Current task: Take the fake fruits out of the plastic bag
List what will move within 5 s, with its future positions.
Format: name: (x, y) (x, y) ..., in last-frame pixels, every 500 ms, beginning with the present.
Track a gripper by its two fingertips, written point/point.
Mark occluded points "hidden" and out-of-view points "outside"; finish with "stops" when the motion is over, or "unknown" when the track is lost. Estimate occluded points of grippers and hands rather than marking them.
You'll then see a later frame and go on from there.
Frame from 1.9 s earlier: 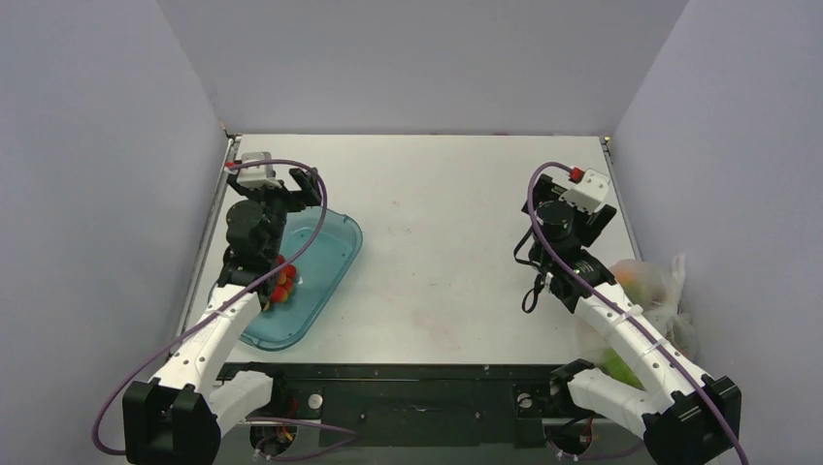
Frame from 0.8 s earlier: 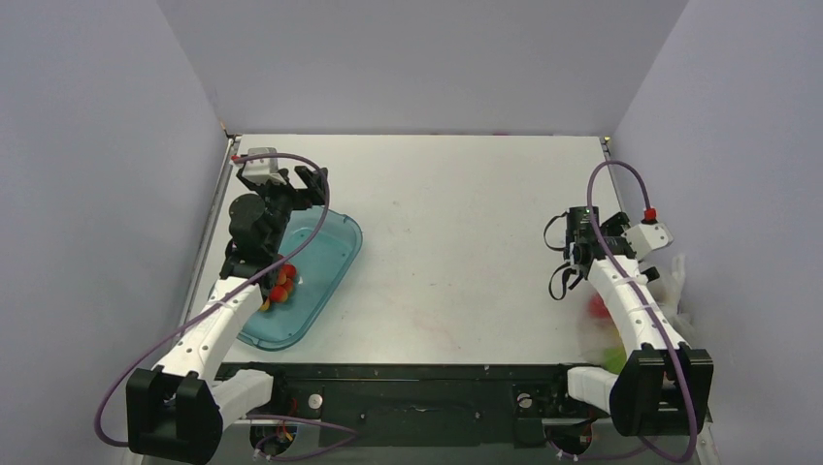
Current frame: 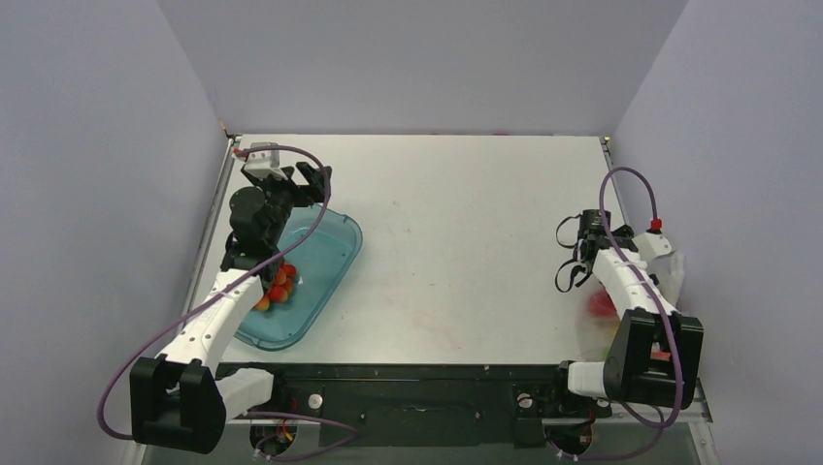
translucent plastic bag of fake fruits: (635, 321) (612, 298) (566, 261) (508, 263) (468, 265) (465, 267) stops
bright red fake fruit: (601, 306) (581, 289) (531, 273) (487, 284) (458, 290) (457, 288) (457, 288) (457, 288) (460, 293) (454, 295) (462, 297)
robot's left gripper: (293, 167)/(327, 166) (292, 167)/(323, 164) (292, 166)/(322, 163) (295, 166)/(325, 164) (304, 167)/(333, 166) (376, 181)/(402, 189) (432, 243)/(449, 255) (434, 234)/(457, 250) (444, 246)/(453, 253) (451, 258)/(451, 258) (457, 254)/(457, 254)
robot's right gripper: (614, 263)/(626, 294) (602, 271)/(602, 271) (539, 238)/(539, 238) (473, 254)/(473, 254) (433, 283)/(449, 266) (469, 229)/(495, 222) (499, 222)/(522, 226) (496, 226)/(519, 230) (487, 242)/(502, 245) (472, 271)/(475, 271) (481, 251)/(490, 256)

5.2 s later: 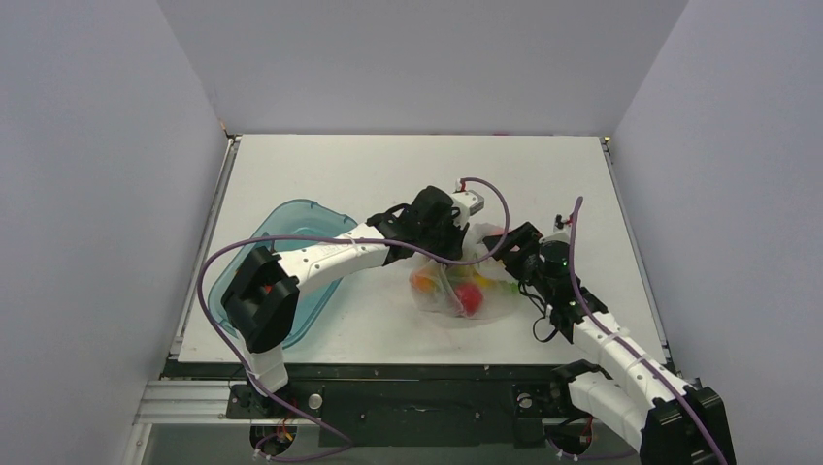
translucent plastic bag of fake fruits: (465, 271) (467, 271) (467, 271) (468, 270) (474, 270) (486, 271) stops
robot's left gripper: (461, 255)/(461, 255) (462, 259)/(462, 259) (458, 254)/(469, 263) (457, 254)/(462, 258) (454, 249)/(454, 249) (452, 247)/(452, 247) stops
robot's right gripper: (487, 239)/(498, 252) (477, 238)/(489, 254) (483, 243)/(484, 245) (490, 238)/(490, 238) (520, 244)/(520, 244) (558, 250)/(558, 250) (558, 241)/(565, 246) (499, 239)/(522, 243) (505, 233)/(512, 256) (503, 240)/(504, 258) (497, 238)/(497, 238)

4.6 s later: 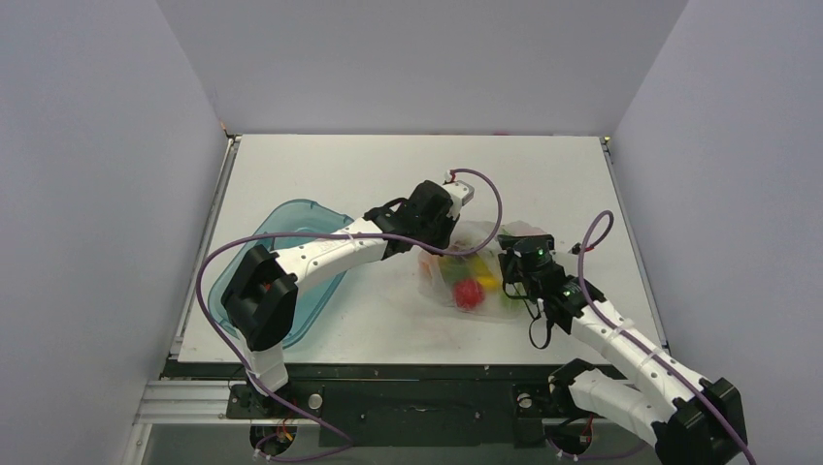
translucent plastic bag of fake fruits: (484, 270) (485, 269) (486, 269) (486, 268) (484, 268) (482, 267) (489, 259) (495, 250) stops
robot's left gripper: (447, 244)/(447, 244) (443, 236)/(456, 245) (461, 207)/(476, 218) (484, 245)/(491, 251) (482, 245)/(482, 245) (467, 232)/(467, 232) (443, 216)/(443, 216) (424, 195)/(424, 195) (433, 192)/(433, 192) (432, 192)/(434, 192) (431, 201)/(443, 206)
robot's right gripper: (501, 238)/(500, 252) (501, 241)/(501, 241) (501, 252)/(501, 252) (498, 251)/(498, 251) (499, 252)/(499, 252) (516, 244)/(516, 244) (554, 249)/(554, 249) (564, 239)/(564, 239) (554, 215)/(573, 224) (524, 235)/(553, 236) (534, 232)/(534, 232)

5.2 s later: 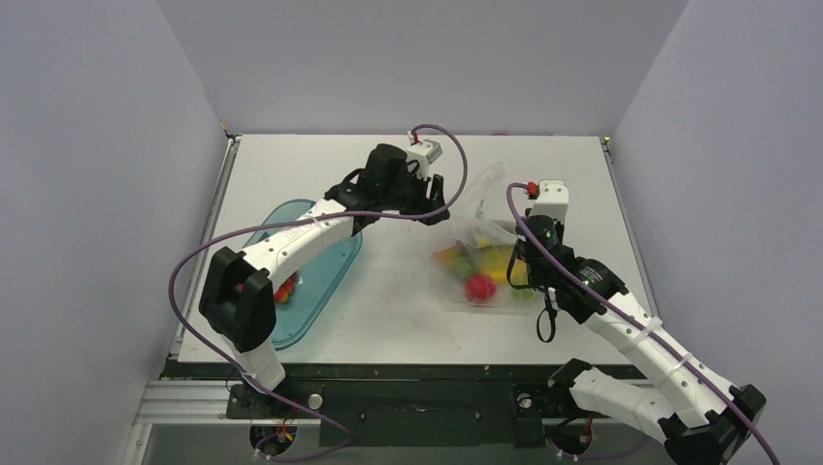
translucent plastic bag of fake fruits: (495, 249) (495, 256) (492, 262) (490, 260) (481, 238) (486, 223) (478, 237) (475, 238) stops
dark red fake fruit: (471, 248) (471, 248) (471, 248) (471, 247) (477, 235) (488, 213) (487, 216) (484, 218) stops
bright red fake fruit: (480, 288) (478, 290) (475, 292) (473, 292) (471, 274) (464, 239) (462, 249) hidden hidden hidden hidden
robot's left gripper: (434, 207)/(448, 214) (453, 169)/(481, 181) (488, 168)/(516, 178) (503, 181)/(503, 181) (429, 126)/(429, 126) (427, 121)/(427, 121) (391, 179)/(391, 179) (363, 195)/(380, 190) (371, 271)/(382, 261) (423, 273)/(439, 258) (437, 242)/(449, 227)
robot's right gripper: (532, 232)/(532, 232) (534, 237)/(534, 237) (527, 238)/(527, 238) (533, 240)/(533, 240) (577, 207)/(577, 207) (603, 178)/(603, 178) (524, 265)/(524, 265) (534, 261)/(534, 261) (526, 250)/(526, 250) (517, 250)/(517, 250) (506, 260)/(506, 260)

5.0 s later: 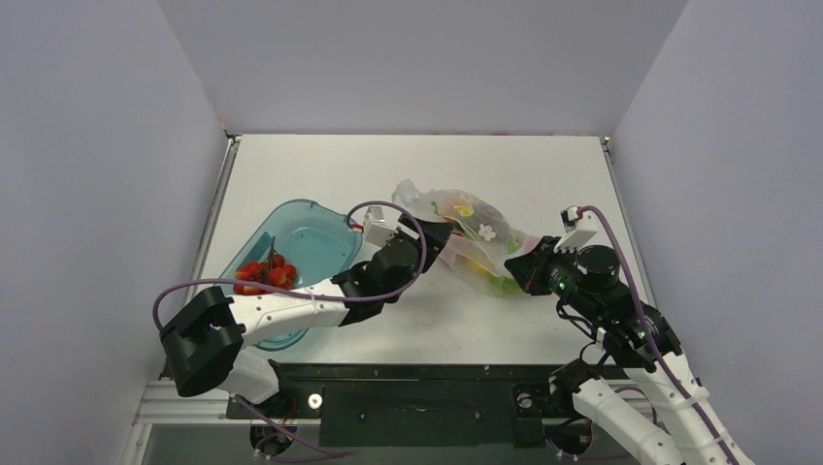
bright red fake fruit: hidden (457, 241) (452, 244) (452, 244) (453, 244) (453, 245) (453, 246) (450, 249) (447, 251) (444, 254) hidden
robot's left gripper: (439, 240)/(449, 225) (443, 238)/(444, 235) (436, 258)/(436, 258) (438, 261)/(438, 261) (438, 261)/(438, 261) (436, 265)/(436, 265) (417, 282)/(417, 282) (415, 282)/(418, 280) (414, 253)/(424, 255) (422, 245)/(434, 248) (401, 265)/(411, 261)
robot's right gripper: (505, 262)/(505, 262) (501, 266)/(501, 266) (500, 299)/(500, 299) (516, 250)/(540, 252) (463, 243)/(493, 232) (473, 237)/(489, 233) (519, 197)/(519, 197) (511, 179)/(512, 179) (492, 211)/(528, 215) (448, 245)/(479, 251) (438, 261)/(475, 246)

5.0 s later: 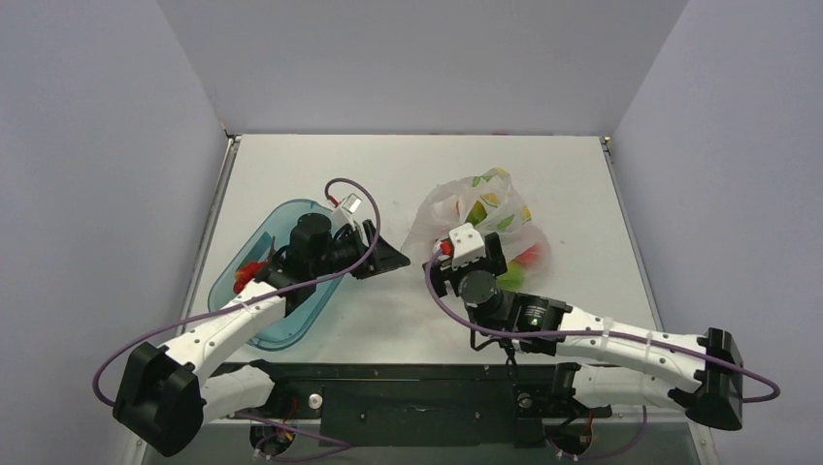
dark red fake fruit: hidden hidden hidden (460, 266) hidden (451, 261) (453, 258) (457, 249) (459, 241) (440, 255) hidden
bright red fake fruit: hidden (444, 254) (447, 240) hidden hidden (450, 236) (450, 236) hidden hidden (451, 235) (451, 235)
robot's left gripper: (399, 264)/(408, 260) (412, 259)/(421, 255) (452, 265)/(463, 264) (465, 244)/(486, 251) (438, 259)/(458, 269) (427, 268)/(451, 275) (435, 266)/(459, 271) (448, 258)/(465, 262) (445, 252)/(461, 255) (429, 266)/(441, 271) (310, 260)/(331, 256)
robot's right gripper: (438, 260)/(475, 246) (464, 245)/(464, 245) (480, 269)/(480, 269) (480, 284)/(480, 284) (477, 302)/(477, 302) (483, 327)/(483, 327) (478, 321)/(478, 321) (479, 318)/(479, 318) (485, 310)/(485, 310) (494, 294)/(494, 294) (500, 290)/(500, 290)

